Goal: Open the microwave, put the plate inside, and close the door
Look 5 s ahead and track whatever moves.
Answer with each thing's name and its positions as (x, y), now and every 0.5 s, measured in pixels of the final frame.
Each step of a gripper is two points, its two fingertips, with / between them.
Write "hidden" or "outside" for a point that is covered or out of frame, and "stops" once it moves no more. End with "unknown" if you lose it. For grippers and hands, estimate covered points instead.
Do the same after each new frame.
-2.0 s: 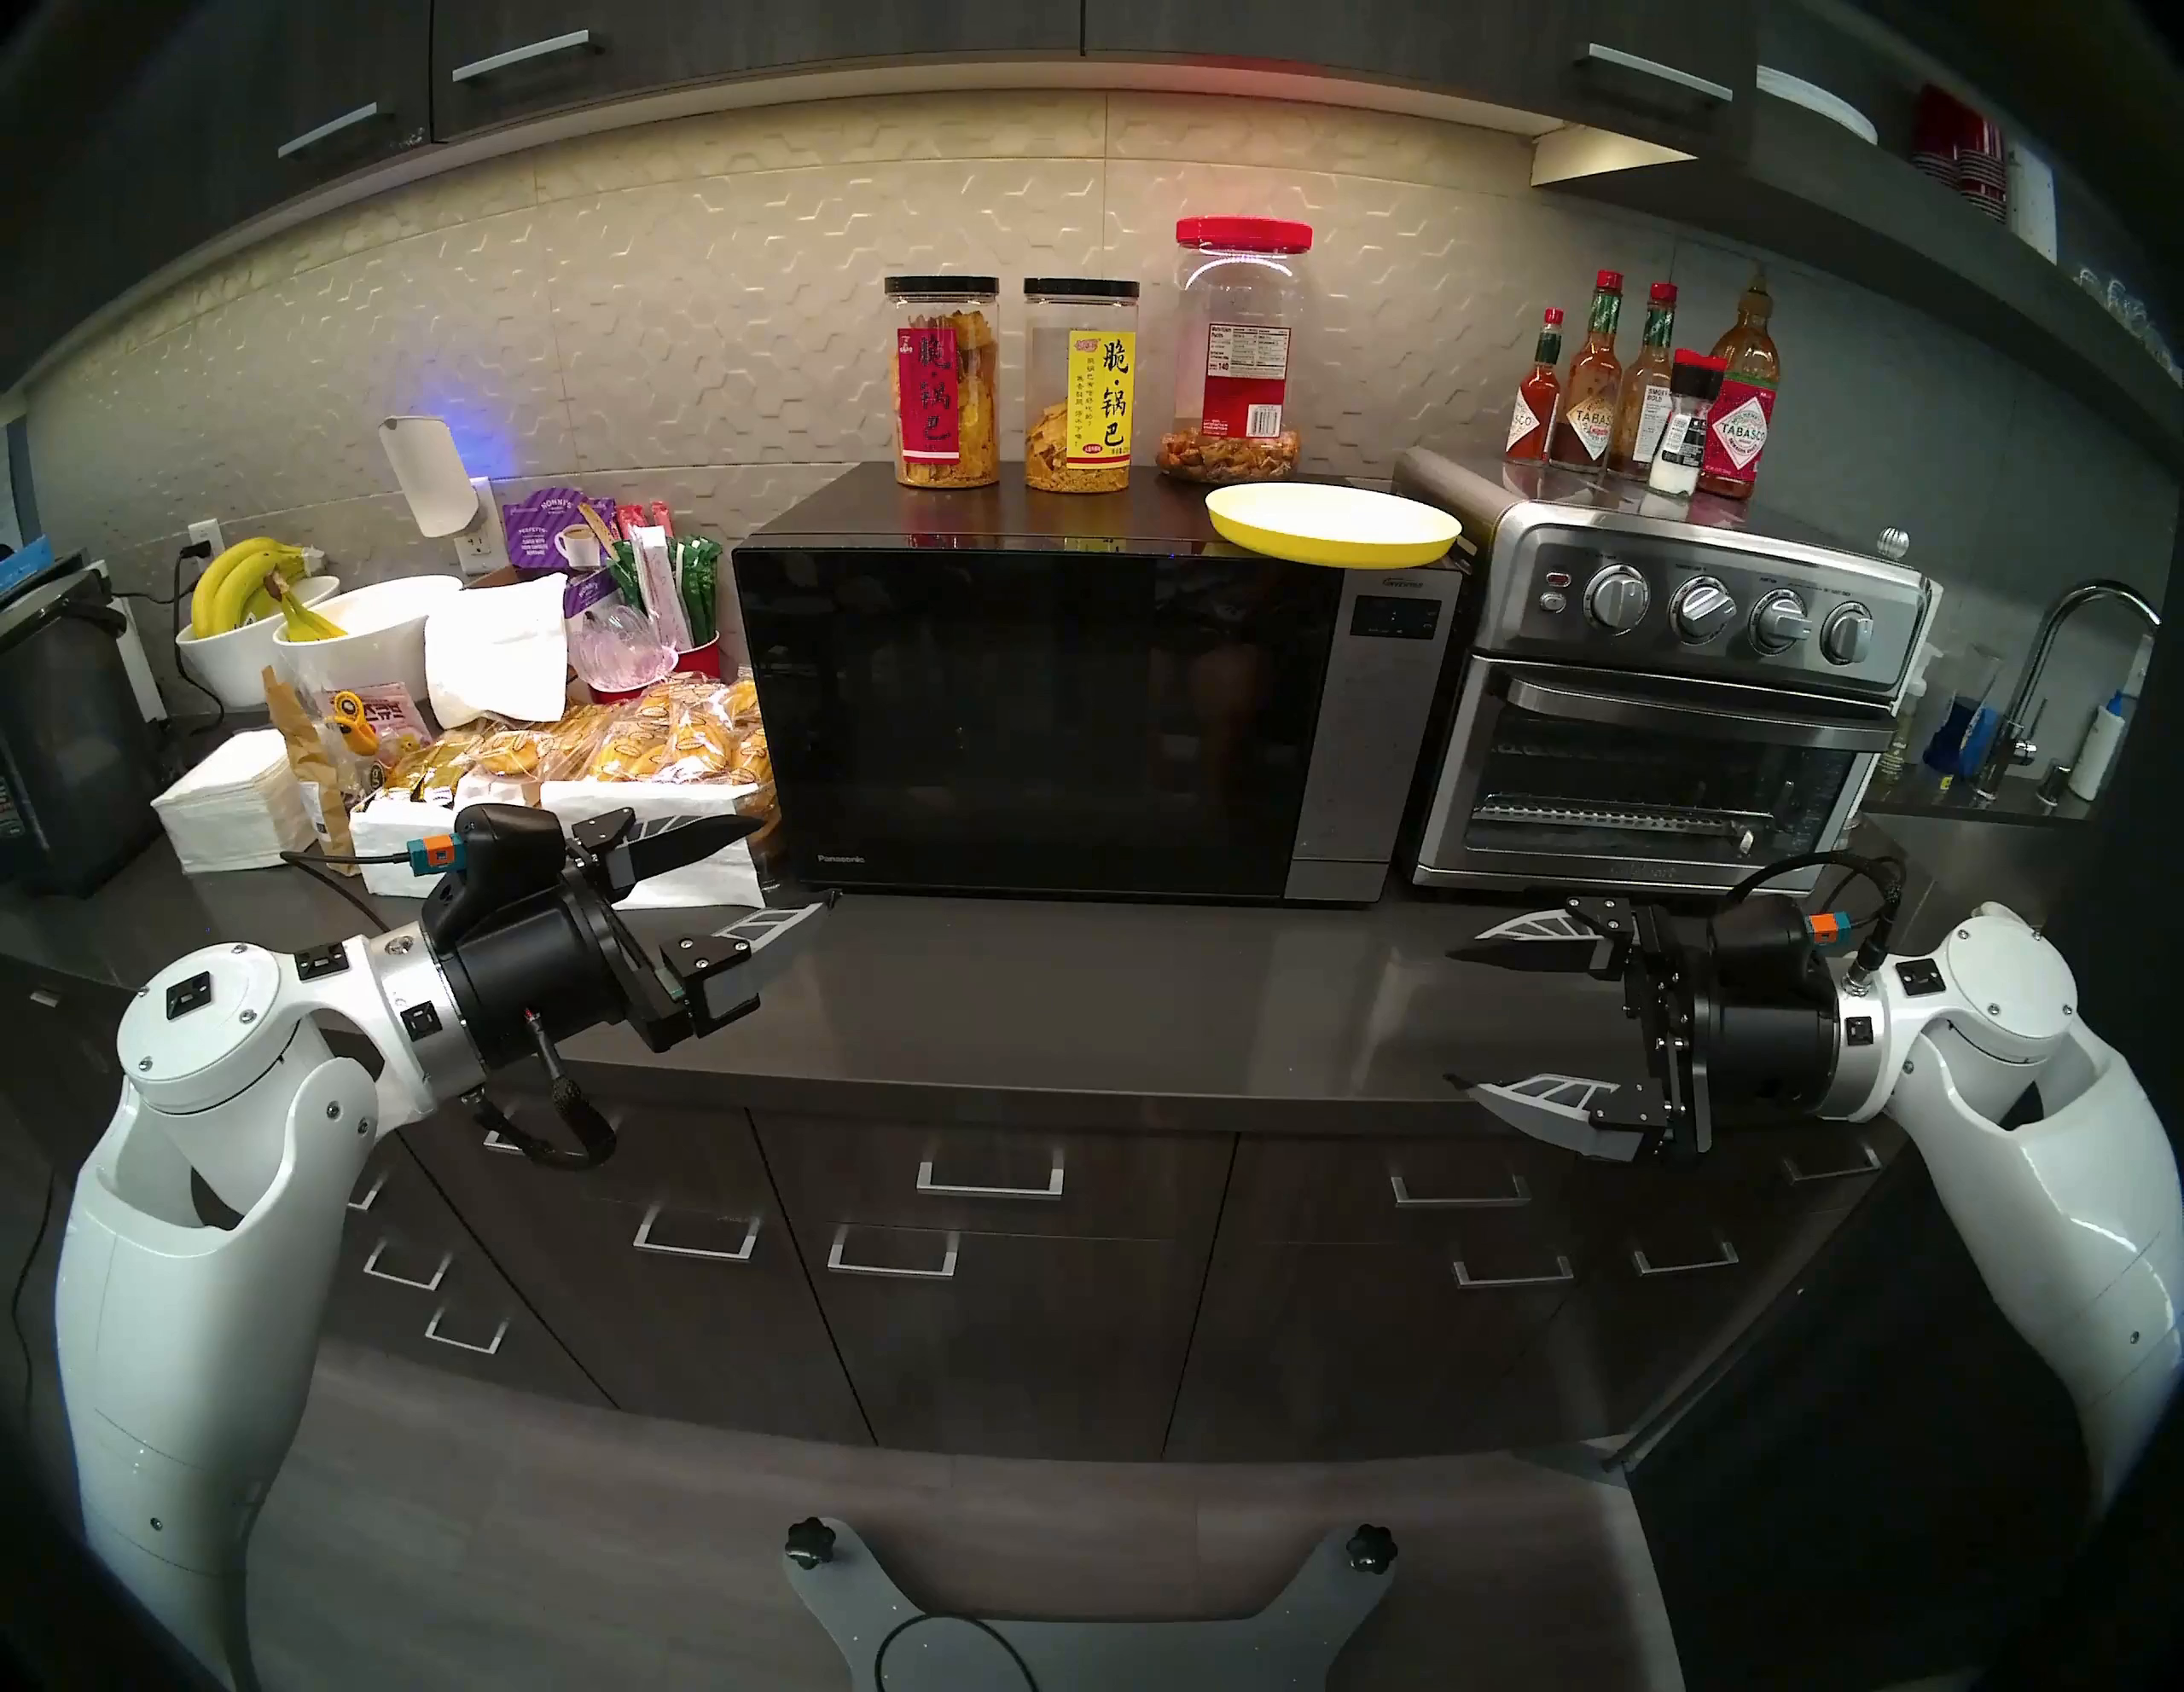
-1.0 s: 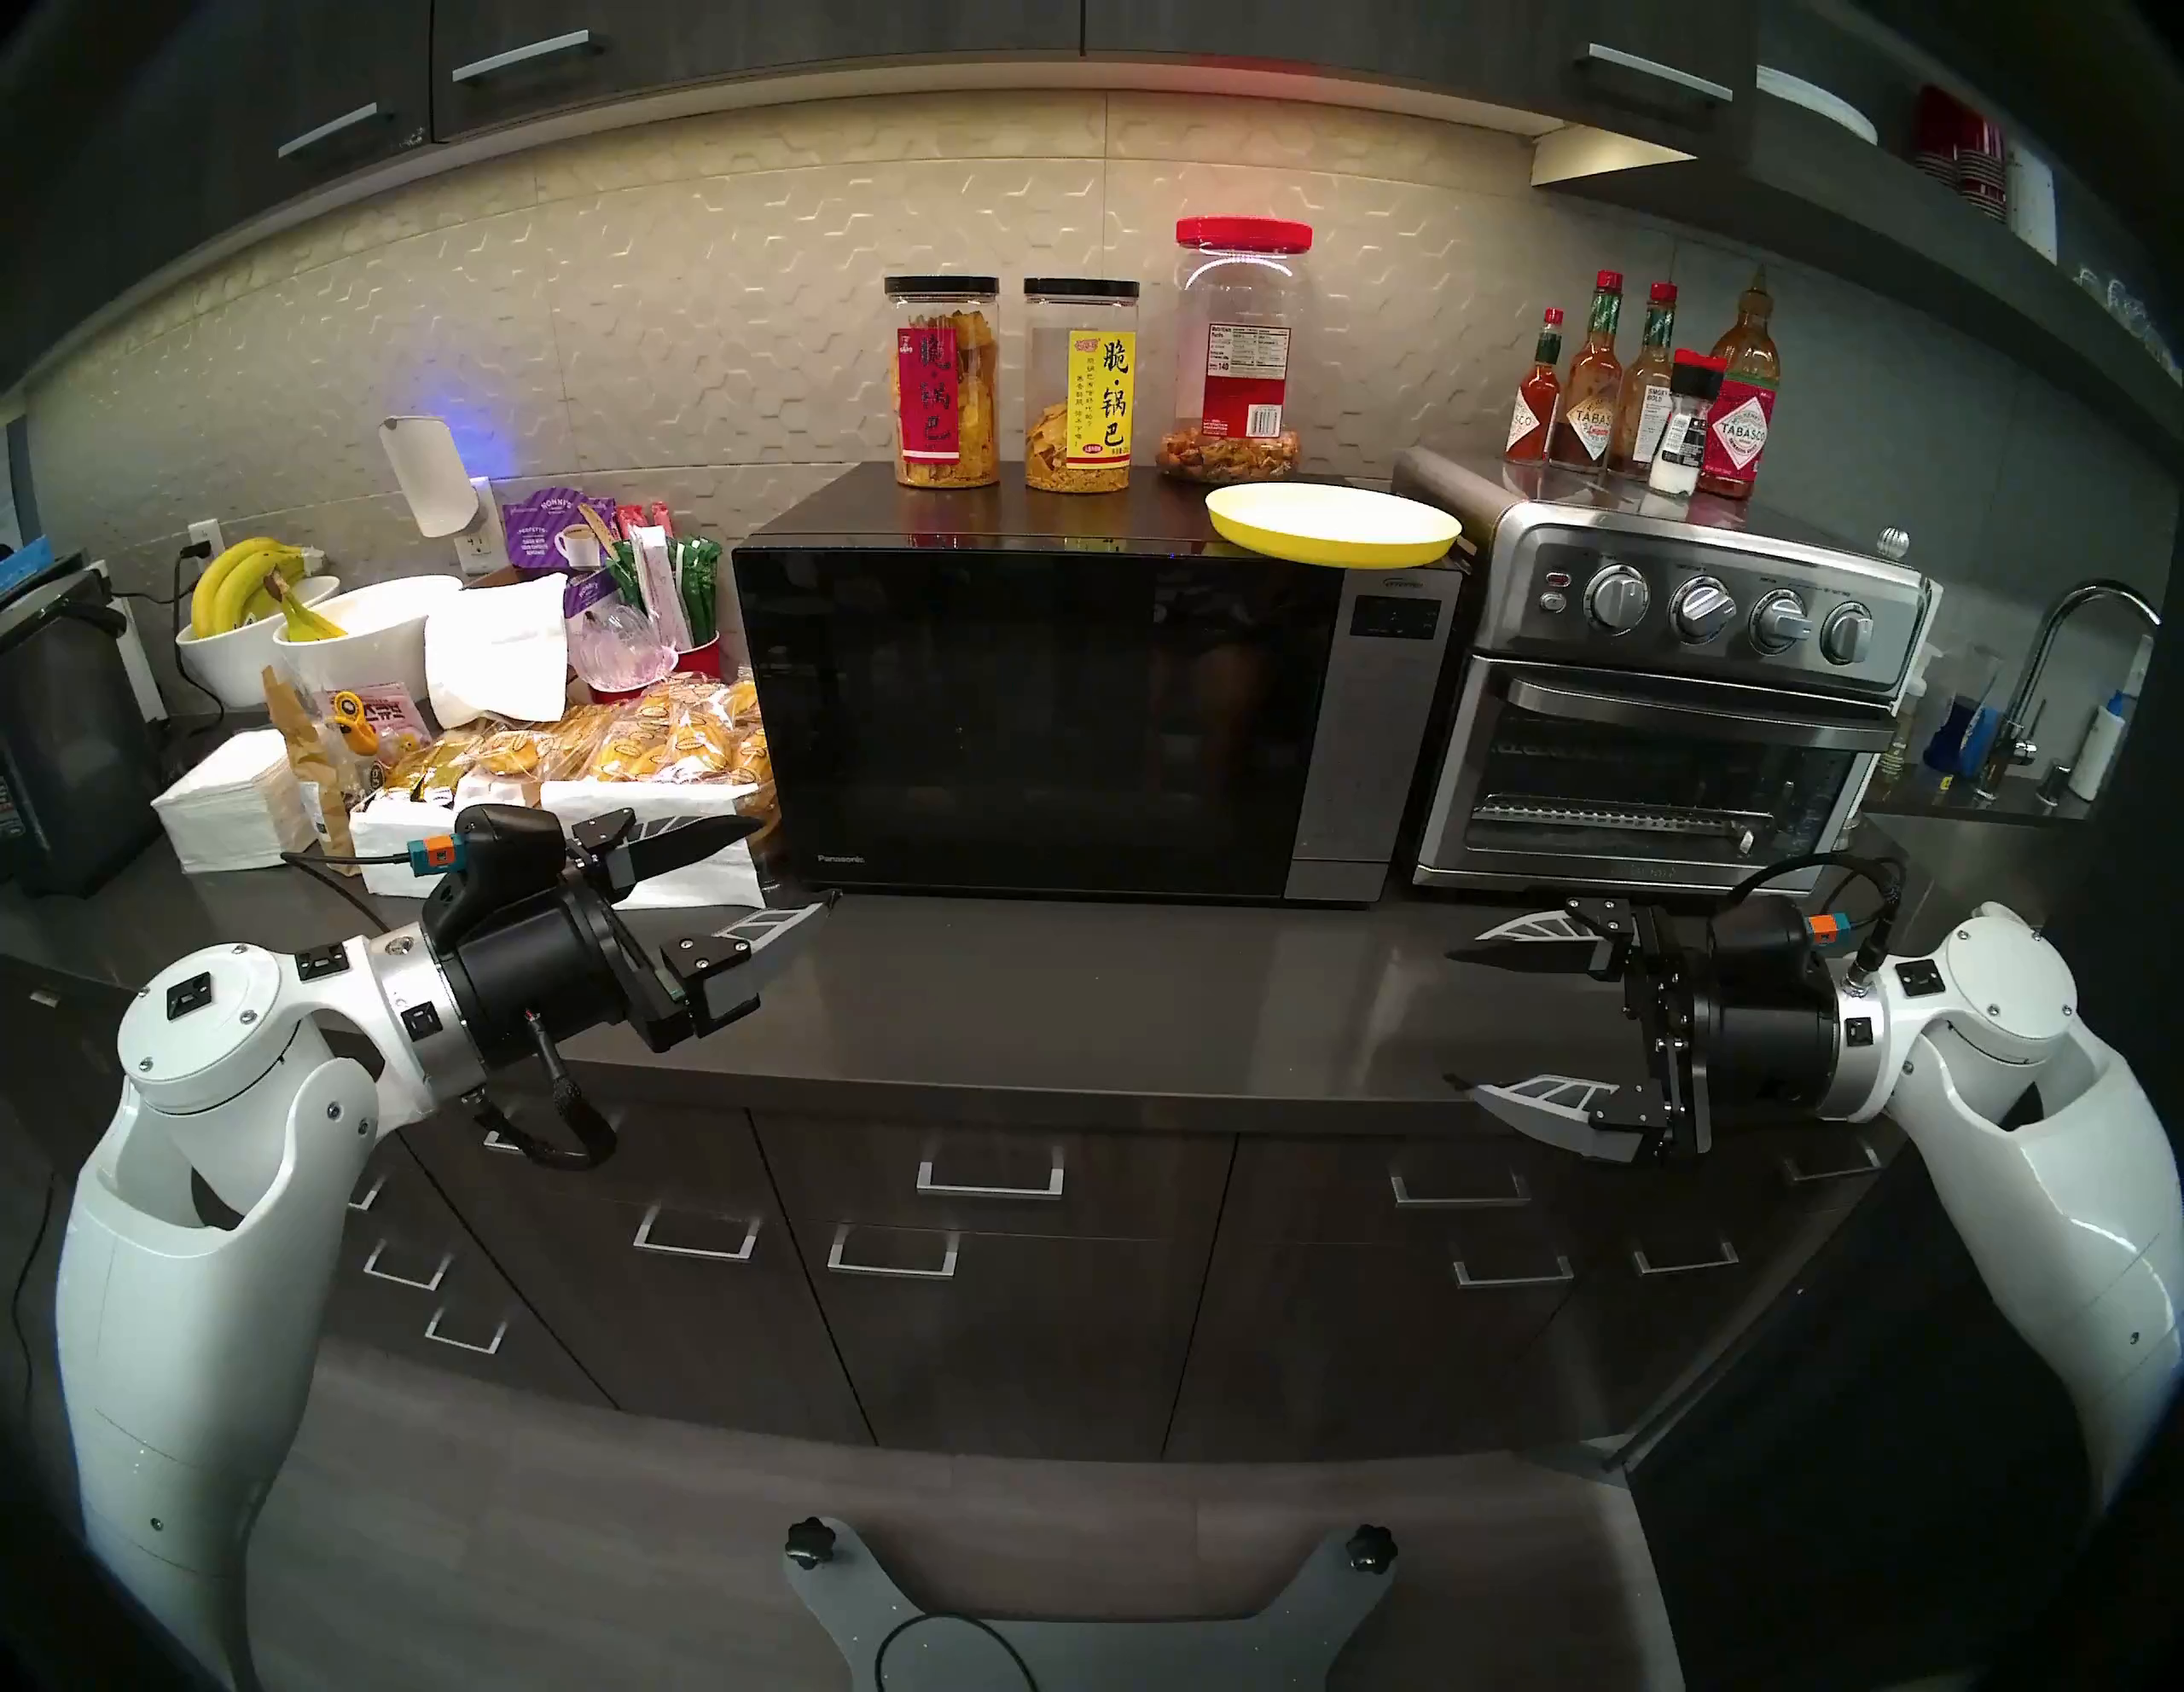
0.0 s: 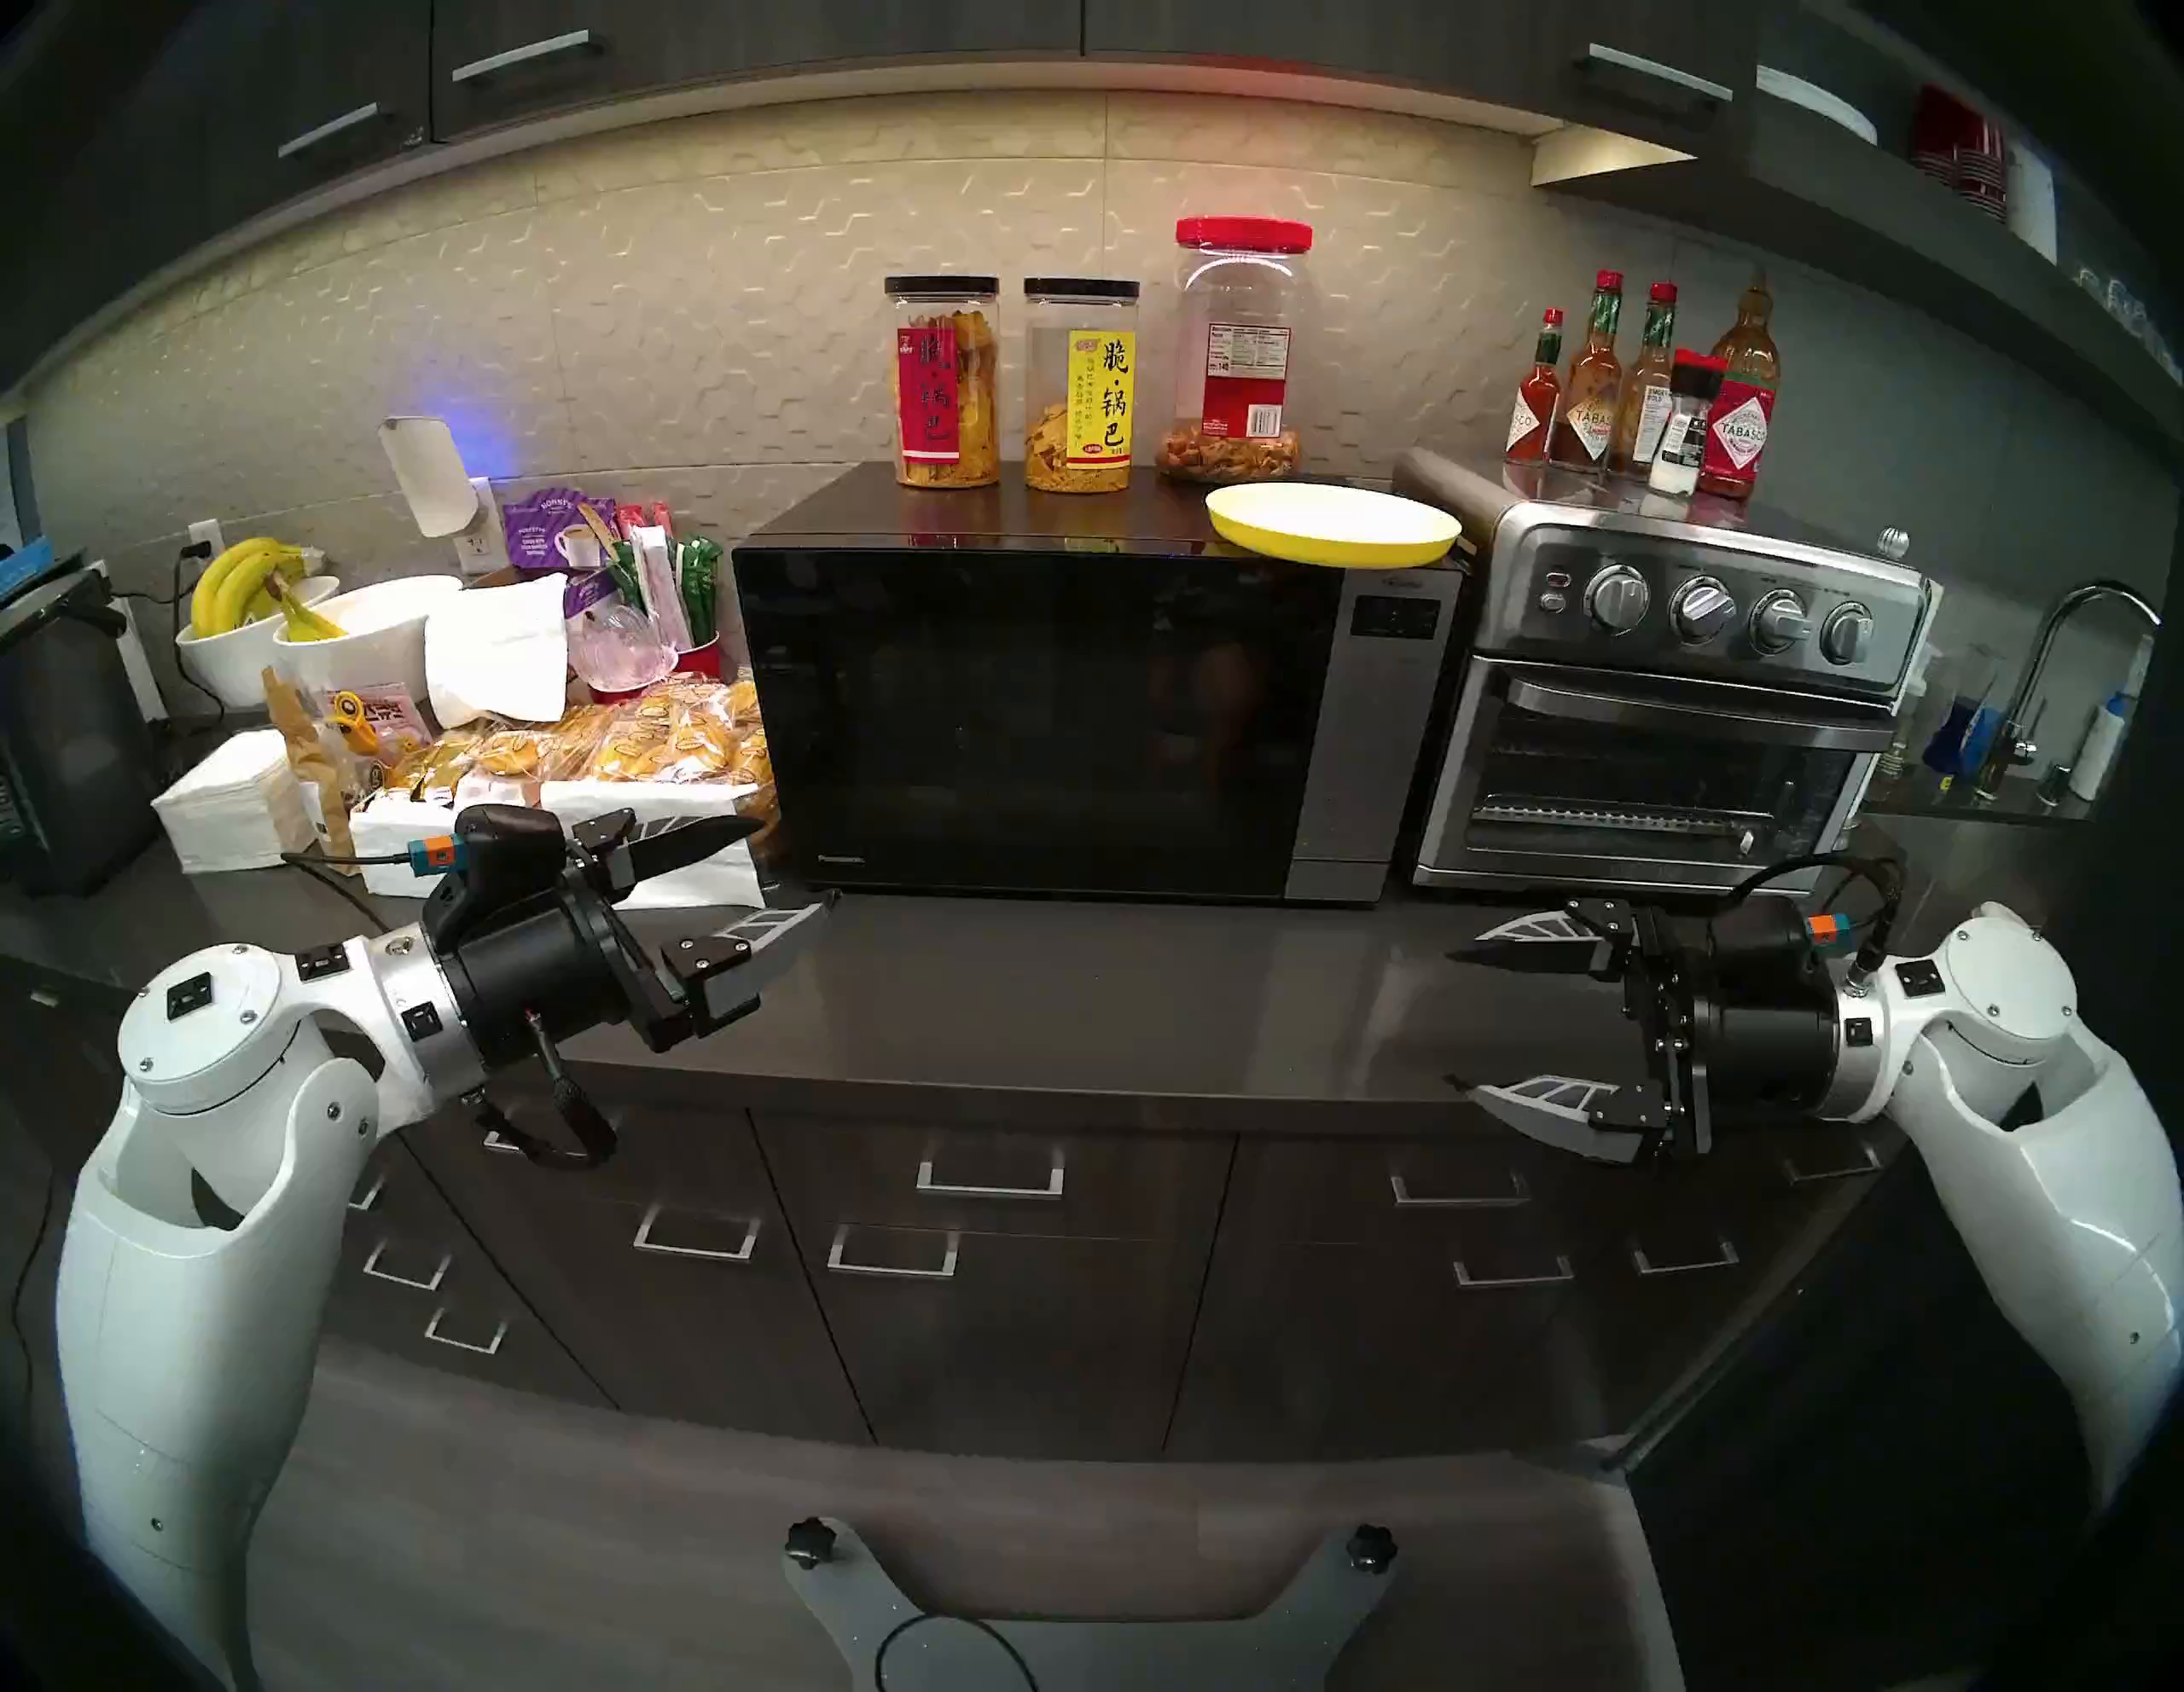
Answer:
right gripper: (1447, 952)/(1447, 1078) (1447, 952)/(1447, 1078) (1447, 952)/(1447, 1078) (1447, 952)/(1447, 1078) (1443, 948)/(1443, 1075) (1420, 948)/(1406, 1068) (1392, 945)/(1365, 1044) (1401, 919)/(1356, 1002) (1403, 914)/(1358, 979) (1387, 922)/(1358, 962) (1372, 930)/(1358, 945)

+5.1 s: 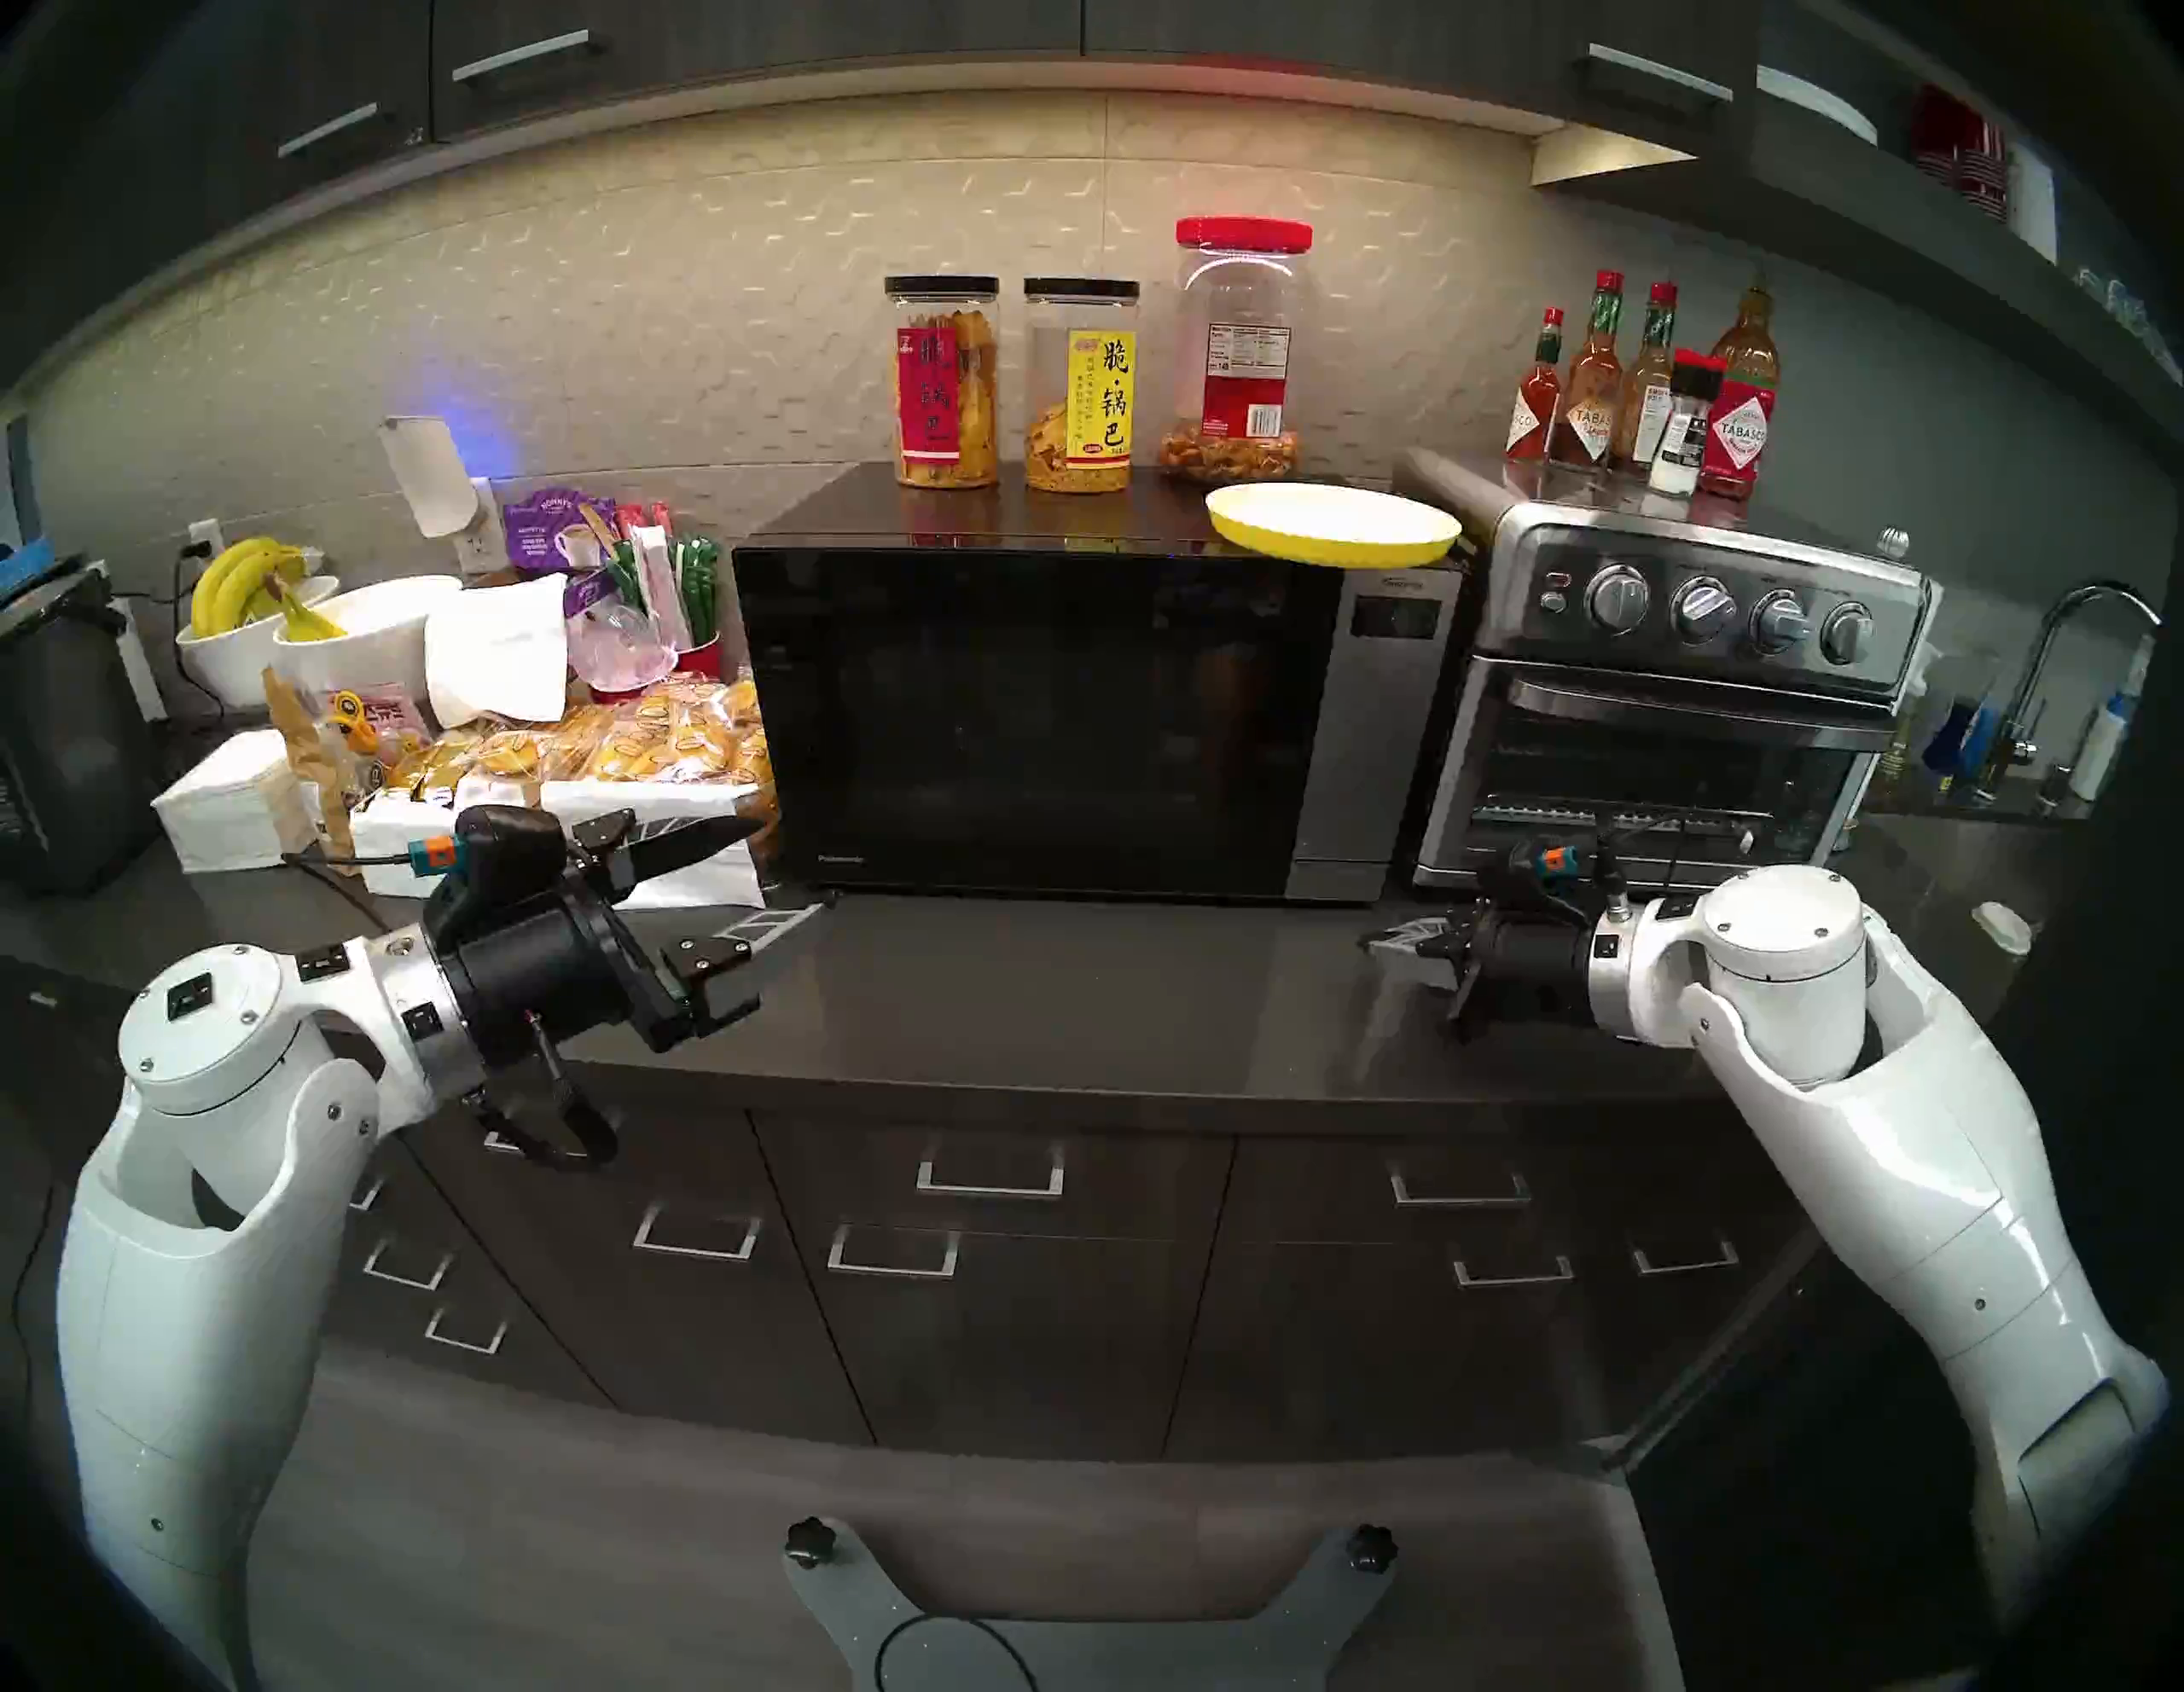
right gripper: (1368, 931)/(1358, 942) (1355, 921)/(1344, 931) (1338, 921)/(1331, 931) (1360, 904)/(1354, 914) (1368, 898)/(1361, 908) (1360, 892)/(1353, 902) stops

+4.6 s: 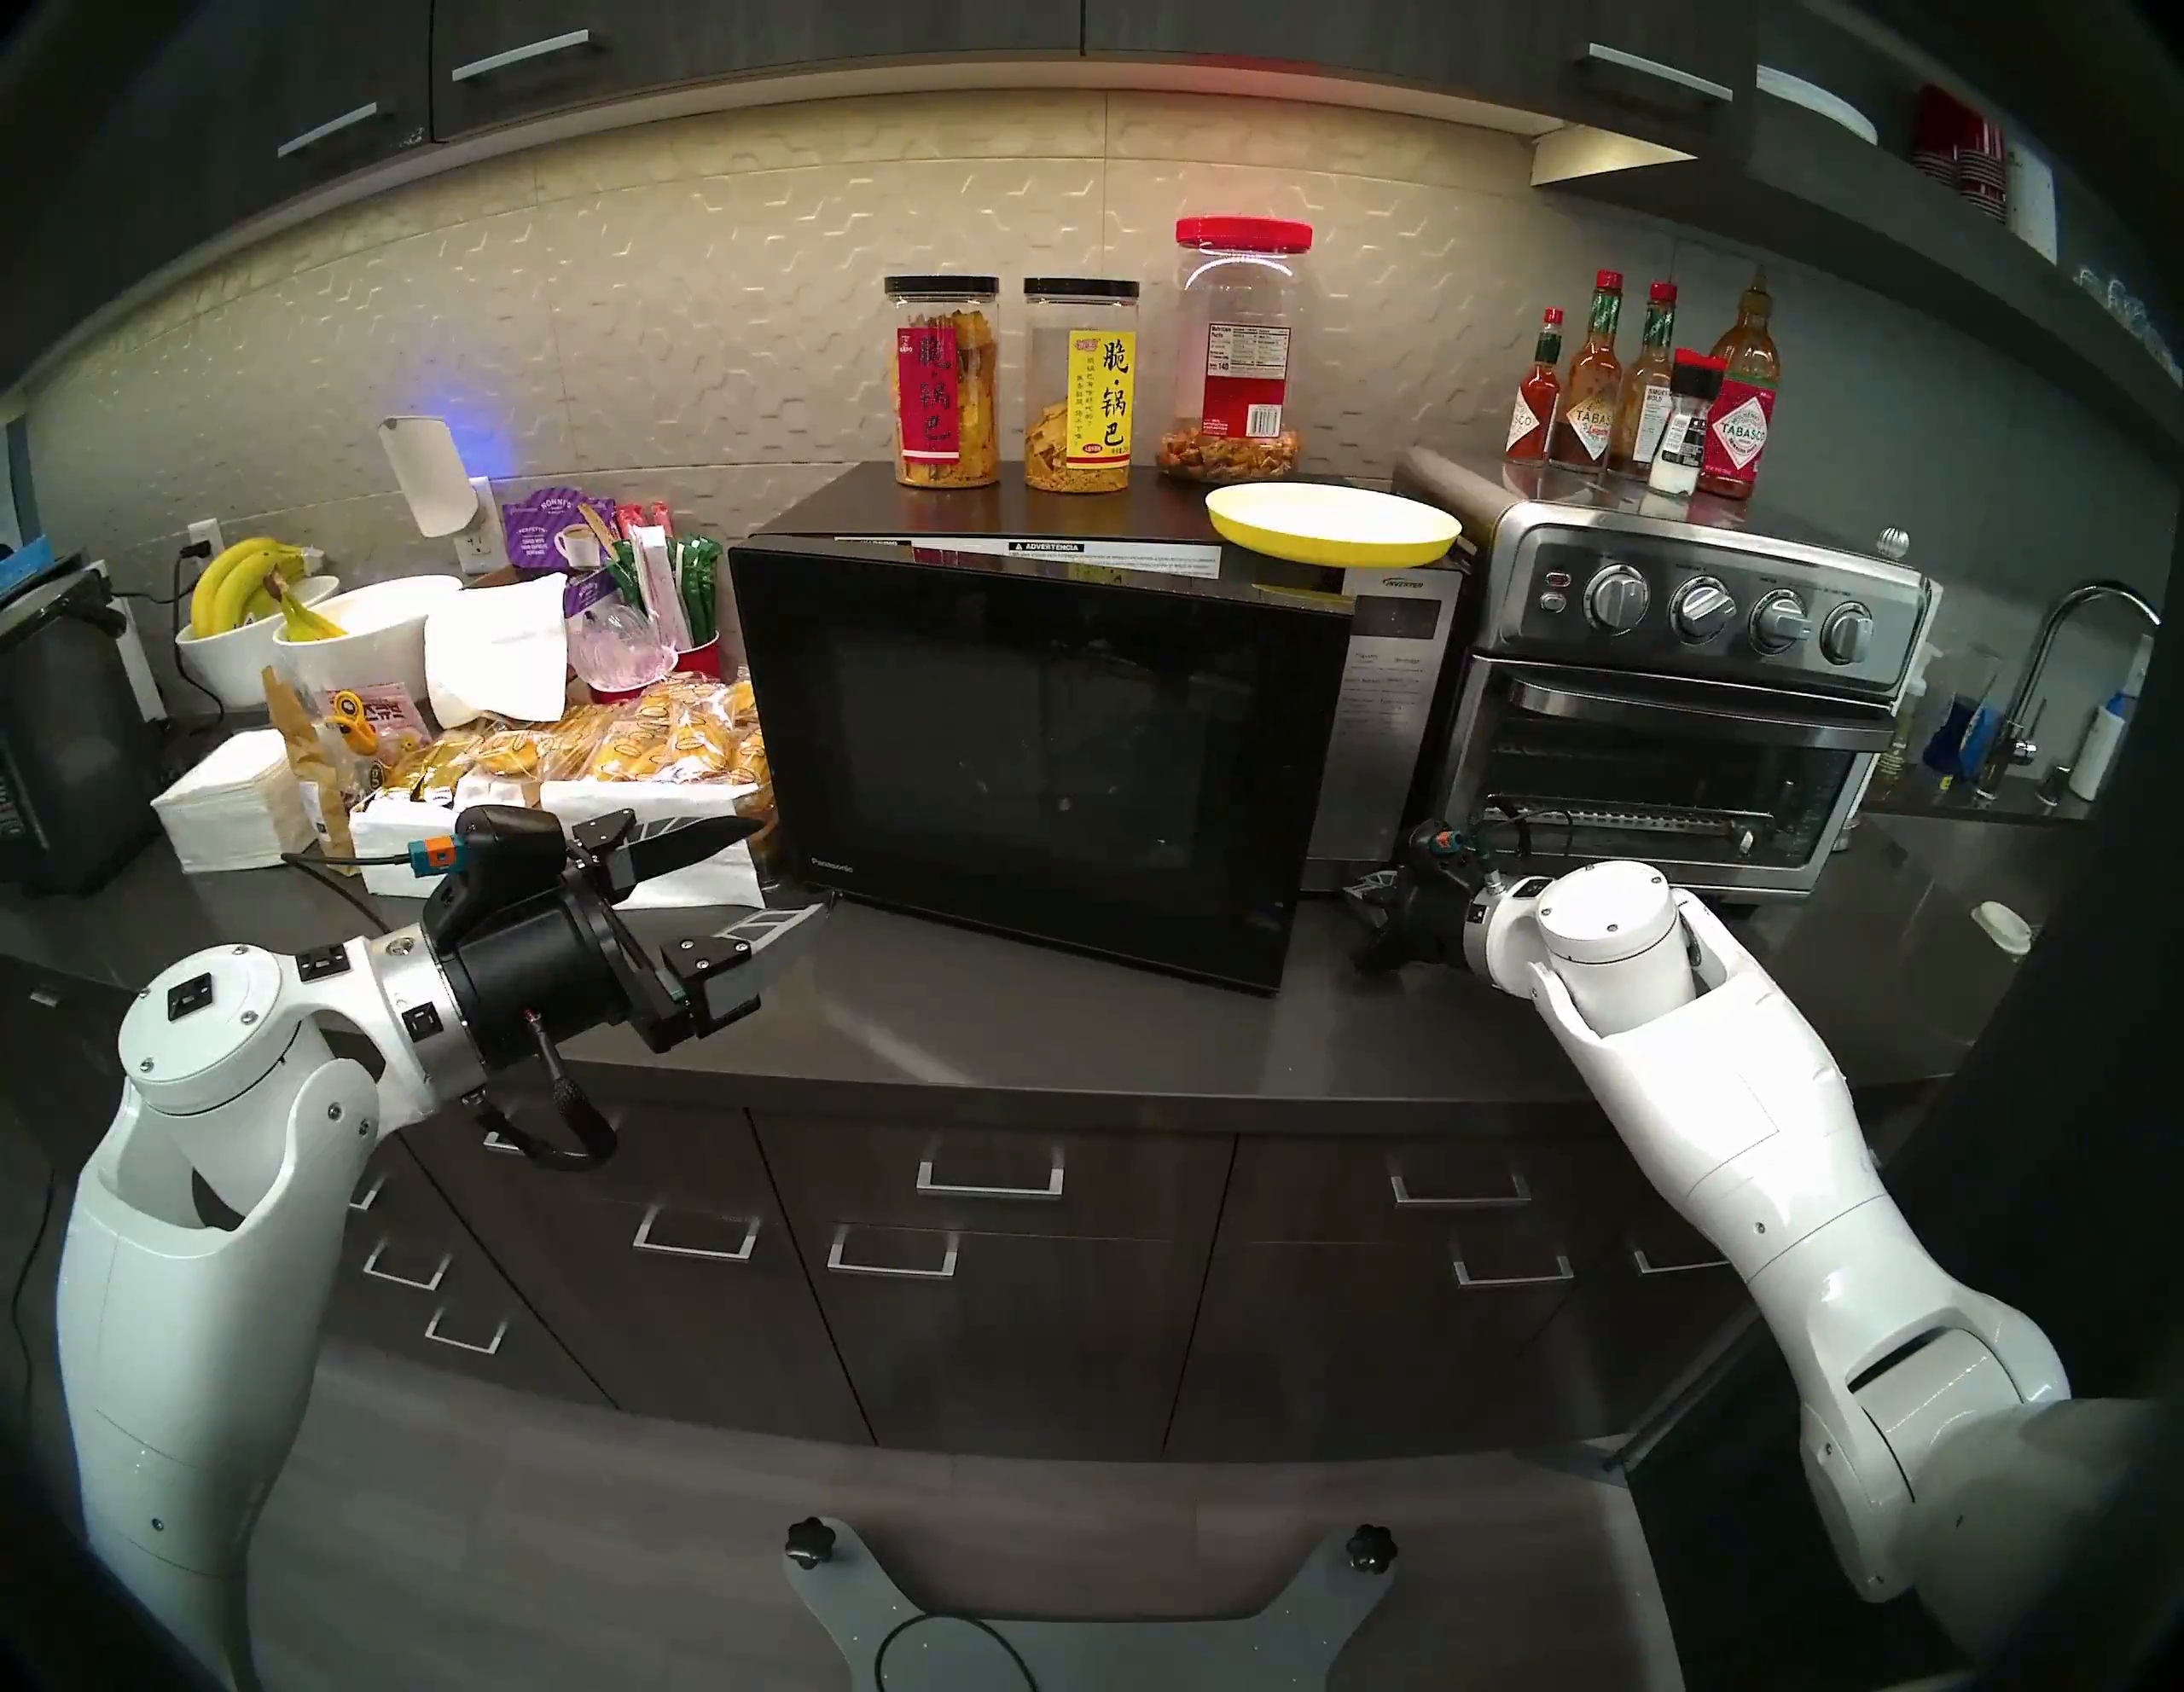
black microwave door: (1044, 754) (1043, 762) (1042, 770) (1041, 774) (1041, 774) (1041, 774) (1041, 774) (1041, 774) (1035, 787) (1027, 802) (1019, 814)
right gripper: (1348, 884)/(1341, 894) (1347, 885)/(1340, 895) (1345, 886)/(1339, 896) (1343, 880)/(1336, 890) (1334, 862)/(1327, 871) (1315, 836)/(1308, 843) (1300, 818)/(1295, 825) (1294, 813)/(1291, 819) (1271, 825)/(1268, 834) (1243, 843)/(1240, 852) (1226, 866)/(1222, 876)

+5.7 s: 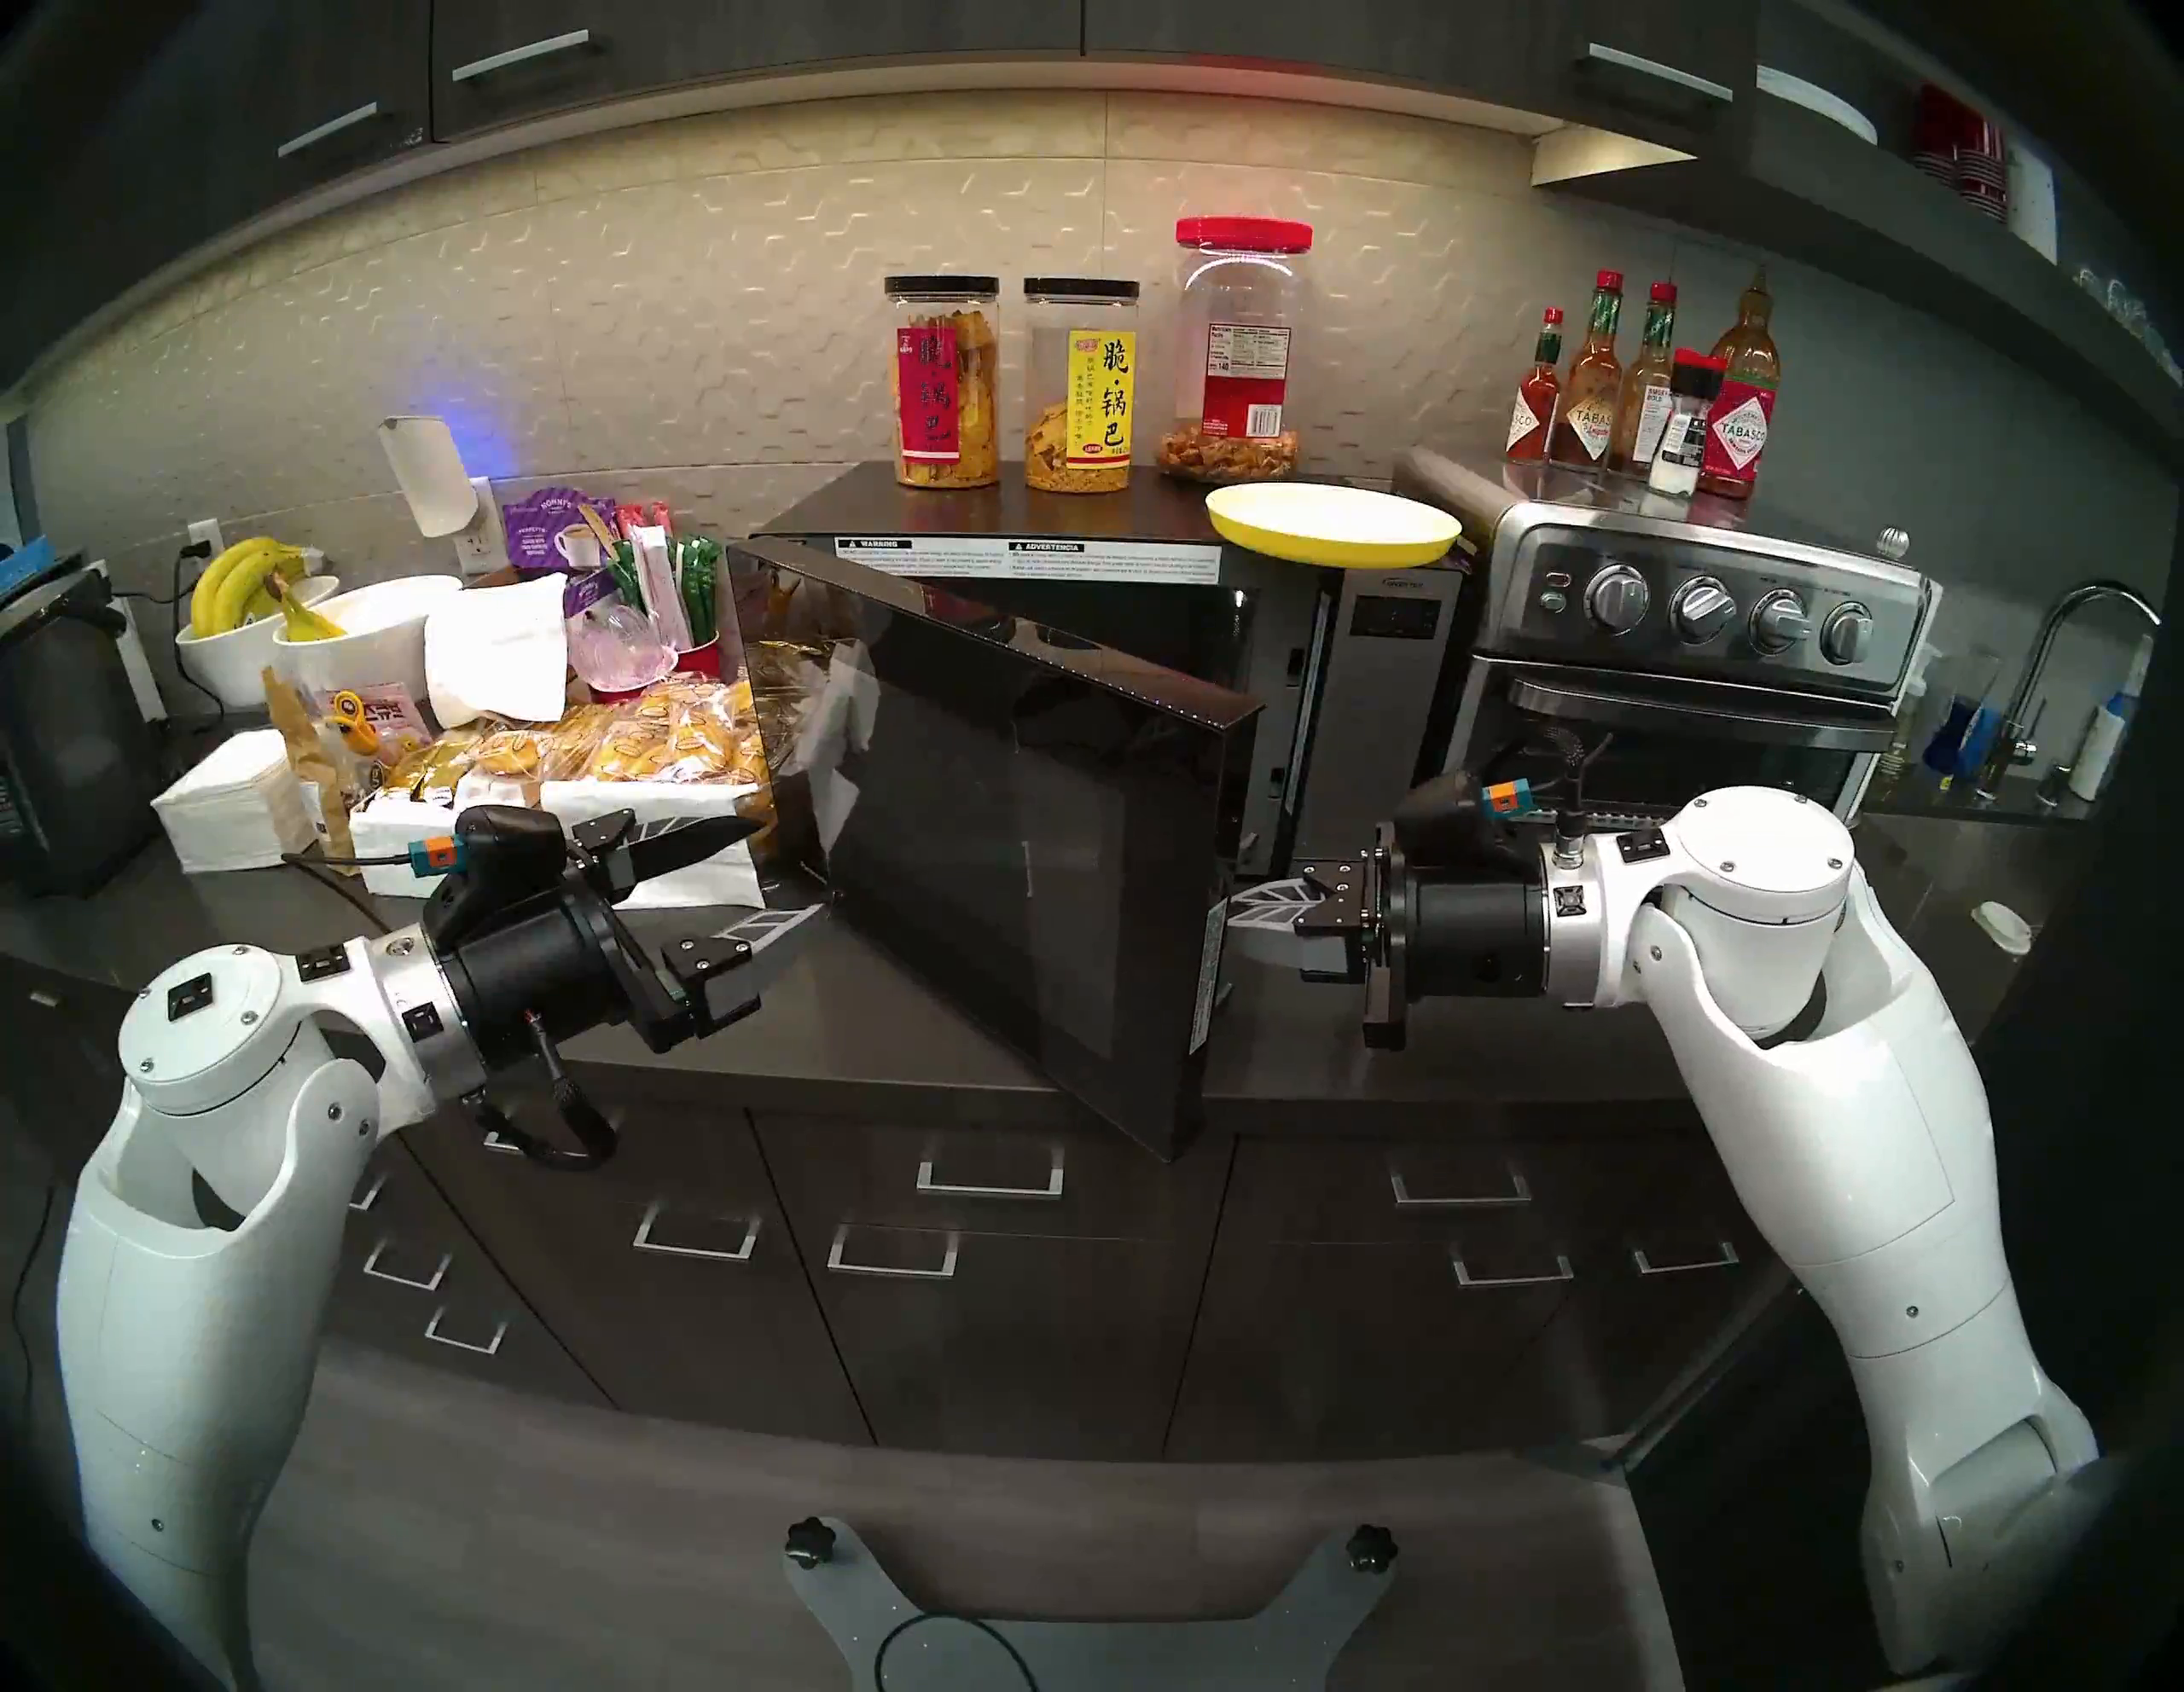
black microwave door: (1007, 826) (988, 841) (975, 849) (949, 863) (918, 878) (903, 884) stops
right gripper: (1211, 904)/(1208, 914) (1173, 931)/(1170, 941) (1150, 946)/(1147, 957) (1110, 973)/(1107, 983) (1056, 1006)/(1052, 1017) (1027, 1023)/(1024, 1036) (1009, 1038)/(1005, 1052) (1006, 1048)/(1002, 1064) (1003, 1056)/(1001, 1073) (1014, 1049)/(1011, 1066) (1028, 1040)/(1025, 1057)

